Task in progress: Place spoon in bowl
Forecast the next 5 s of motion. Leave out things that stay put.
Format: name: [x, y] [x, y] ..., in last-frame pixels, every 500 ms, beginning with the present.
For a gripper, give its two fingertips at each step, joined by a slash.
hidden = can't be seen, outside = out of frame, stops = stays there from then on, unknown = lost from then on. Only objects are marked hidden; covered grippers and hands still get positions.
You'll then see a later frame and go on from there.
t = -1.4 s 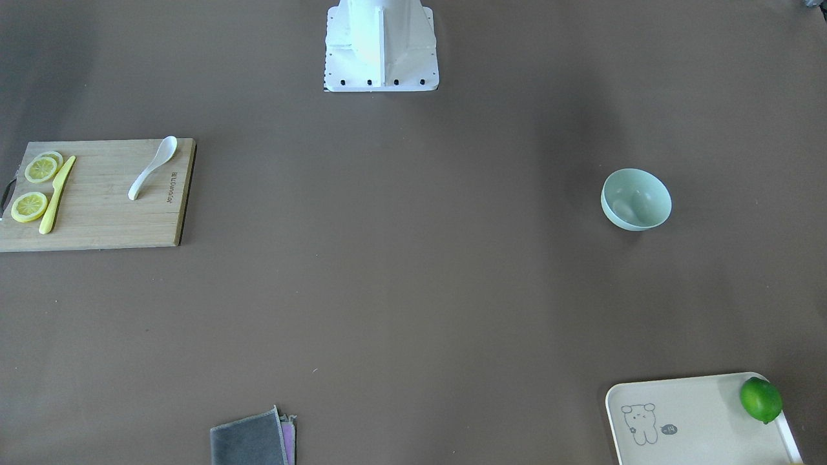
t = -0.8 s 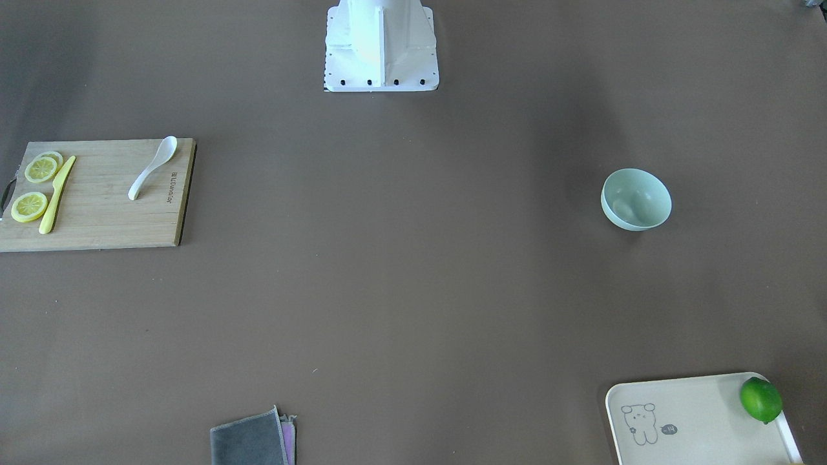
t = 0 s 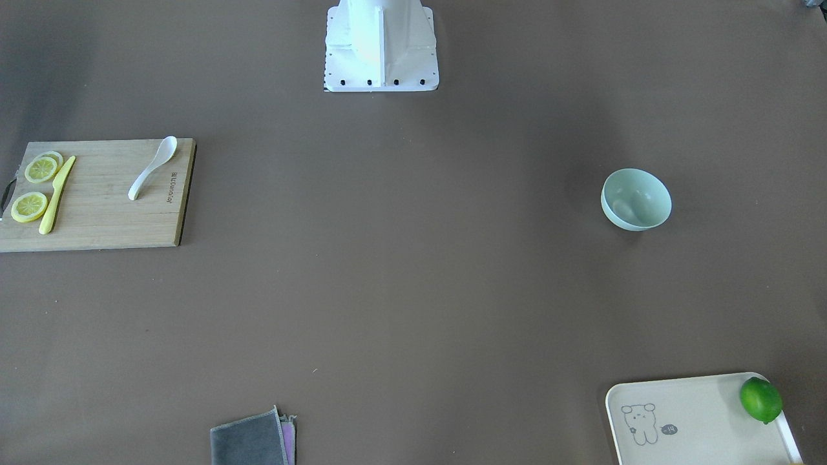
light green bowl: [636, 199] [636, 199] [636, 199] [636, 199] [630, 198] [625, 198] [554, 198] [477, 198] [437, 195] [397, 192] [386, 191]
robot's left gripper: outside outside/[811, 182] [752, 217]/[707, 199] [701, 231]/[662, 215] [680, 227]/[646, 210] [653, 218]/[650, 216] [603, 215]/[602, 214] [492, 215]/[490, 215] [423, 204]/[421, 203] [431, 204]/[407, 196] [558, 230]/[515, 211]
robot's right gripper: outside outside outside outside outside outside outside outside outside outside [39, 178]/outside

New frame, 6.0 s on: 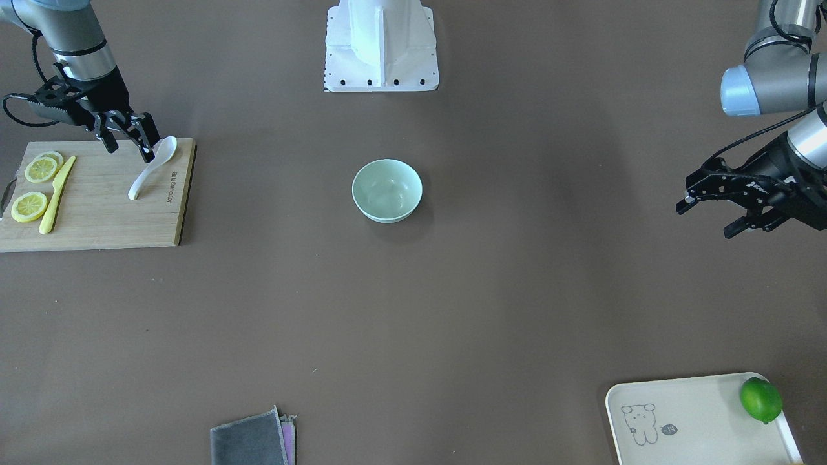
white spoon: [155, 164] [153, 164] [151, 164] [151, 164] [152, 163] [153, 162] [192, 162] [262, 164] [306, 172] [337, 184] [368, 196]
robot's right gripper: [151, 163]/[114, 153] [158, 167]/[128, 159] [160, 171]/[136, 165] [157, 172]/[138, 166] [160, 173]/[142, 168] [157, 173]/[148, 170] [175, 168]/[165, 165] [262, 169]/[254, 163] [341, 184]/[333, 177] [385, 192]/[374, 182] [392, 196]/[354, 170]

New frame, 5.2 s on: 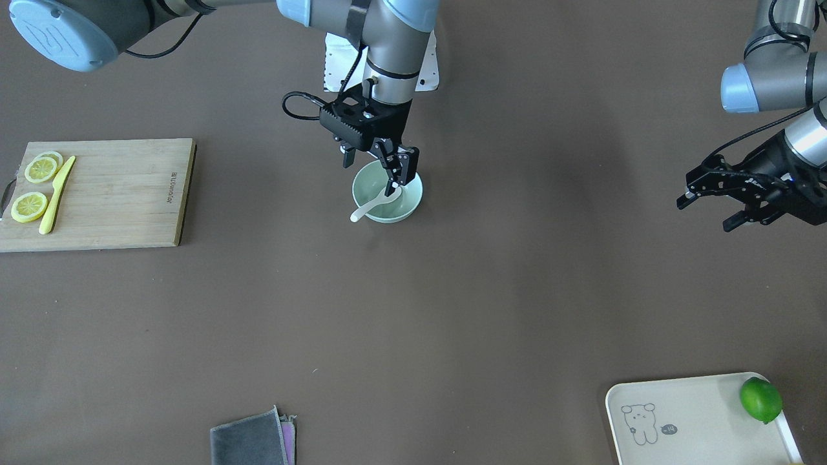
robot's left gripper: [725, 227]/[682, 206] [799, 227]/[750, 206] outside outside outside outside outside stops
robot's right gripper: [368, 196]/[326, 172] [221, 201]/[164, 187] [19, 187]/outside outside outside outside outside outside outside outside outside

